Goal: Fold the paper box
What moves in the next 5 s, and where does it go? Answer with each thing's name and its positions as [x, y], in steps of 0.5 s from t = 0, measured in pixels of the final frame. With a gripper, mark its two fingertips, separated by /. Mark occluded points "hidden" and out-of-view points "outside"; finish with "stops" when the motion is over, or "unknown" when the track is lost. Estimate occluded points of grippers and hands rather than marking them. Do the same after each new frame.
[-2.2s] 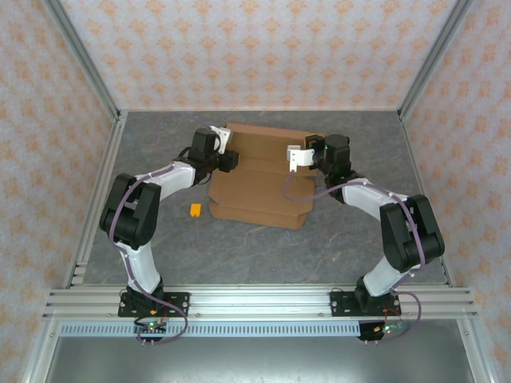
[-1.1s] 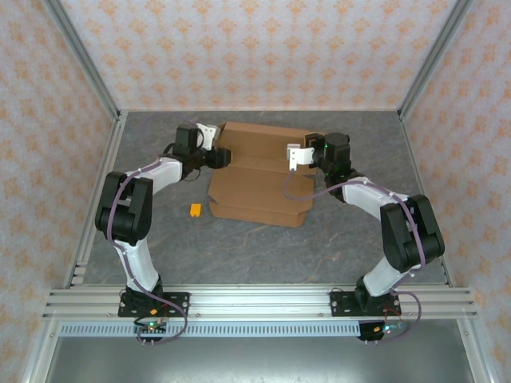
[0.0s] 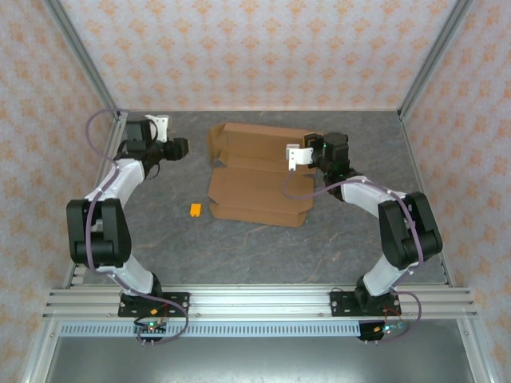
brown cardboard box: [262, 172] [262, 172] [263, 177] [263, 178] [263, 178] [262, 174] [261, 169] [262, 164] [263, 159] [263, 156] [263, 155]
robot's left gripper: [170, 144]/[186, 144] [189, 141]/[201, 142] [201, 143]/[211, 147] [205, 146]/[213, 152] [208, 154]/[216, 161] [213, 148]/[219, 154] [218, 136]/[225, 143] [221, 132]/[228, 140] [221, 134]/[229, 141] [222, 131]/[231, 138] [224, 121]/[232, 128]
robot's right gripper: [305, 137]/[305, 137] [305, 136]/[305, 136] [305, 137]/[305, 137] [305, 137]/[305, 137] [304, 135]/[304, 135] [303, 134]/[303, 134] [303, 132]/[303, 132] [303, 131]/[303, 131] [302, 131]/[302, 131] [301, 126]/[301, 126] [307, 129]/[307, 129]

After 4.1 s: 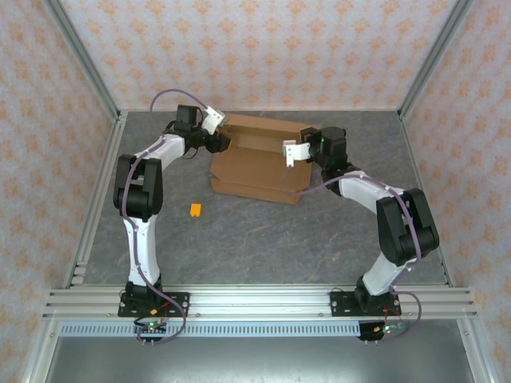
robot's left gripper: [221, 134]/[230, 140] [222, 130]/[231, 137] [224, 119]/[232, 125] [227, 119]/[231, 122] [229, 116]/[236, 121] [226, 113]/[235, 122] [229, 120]/[236, 131] [229, 134]/[236, 144] [215, 126]/[222, 138] [211, 116]/[217, 130] [220, 123]/[225, 136]

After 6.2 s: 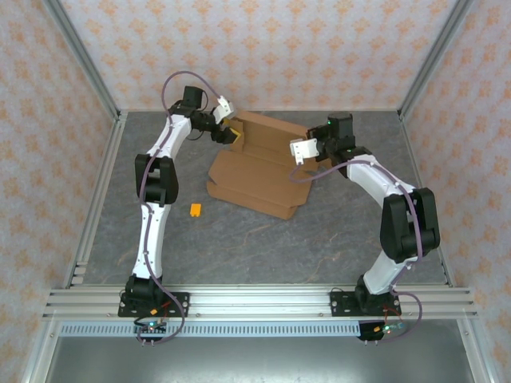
brown cardboard box: [264, 165] [263, 164] [260, 163] [258, 160] [255, 157] [253, 156] [254, 158] [255, 159] [257, 161] stops
robot's left gripper: [235, 123]/[240, 135] [237, 126]/[240, 133] [237, 123]/[241, 128] [237, 120]/[240, 122] [235, 120]/[238, 121] [231, 110]/[236, 111] [230, 111]/[237, 115] [228, 111]/[240, 118] [224, 110]/[239, 119] [223, 108]/[241, 121] [230, 112]/[241, 119]

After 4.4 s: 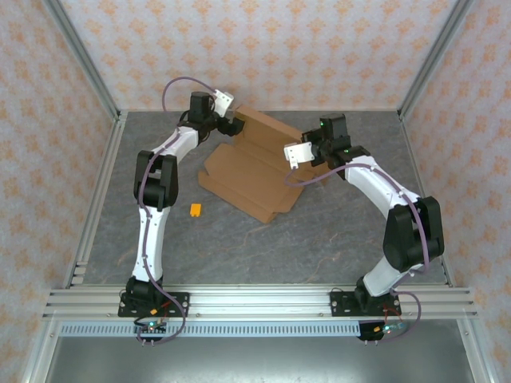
robot's left gripper: [223, 109]/[241, 121] [227, 111]/[240, 120] [236, 115]/[243, 118] [228, 115]/[243, 123] [223, 118]/[239, 131] [216, 105]/[232, 117] [227, 105]/[238, 114] [235, 115]/[238, 118] [231, 117]/[232, 117] [219, 126]/[220, 126] [217, 128]/[218, 128]
robot's right gripper: [304, 142]/[304, 142] [303, 142]/[303, 142] [303, 142]/[303, 142] [304, 141]/[304, 141] [304, 139]/[304, 139] [303, 139]/[303, 139] [303, 140]/[303, 140] [303, 138]/[303, 138] [303, 145]/[301, 129] [293, 138]/[310, 112] [296, 104]/[322, 103]

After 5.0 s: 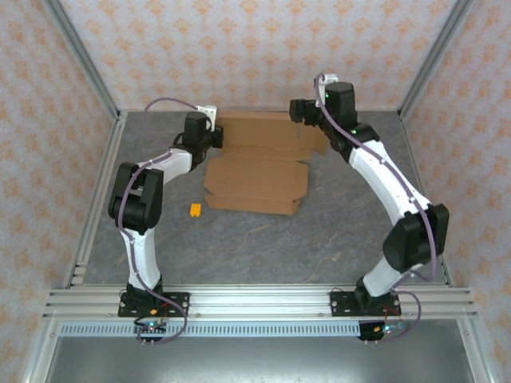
robot's right gripper: [296, 104]/[322, 103] [290, 112]/[316, 114] [298, 114]/[322, 121] [294, 105]/[315, 113] [294, 110]/[309, 114] [290, 114]/[311, 119] [306, 113]/[326, 124] [304, 108]/[318, 125] [308, 101]/[320, 118] [302, 108]/[314, 120] [295, 111]/[307, 119]

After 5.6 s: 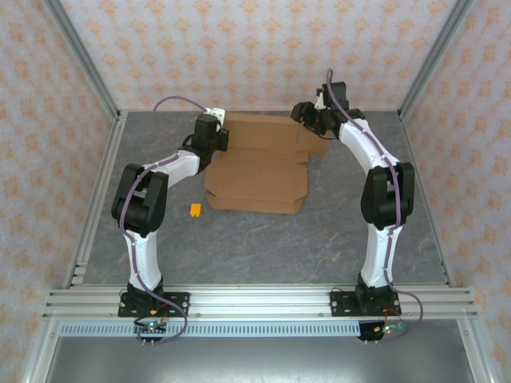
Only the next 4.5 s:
robot's right gripper: [293, 115]/[304, 122] [294, 118]/[302, 124] [292, 119]/[297, 123] [305, 117]/[321, 130] [304, 156]/[317, 165] [303, 154]/[312, 161] [300, 150]/[305, 153] [290, 149]/[294, 152] [291, 150]/[300, 155] [329, 140]/[342, 146]

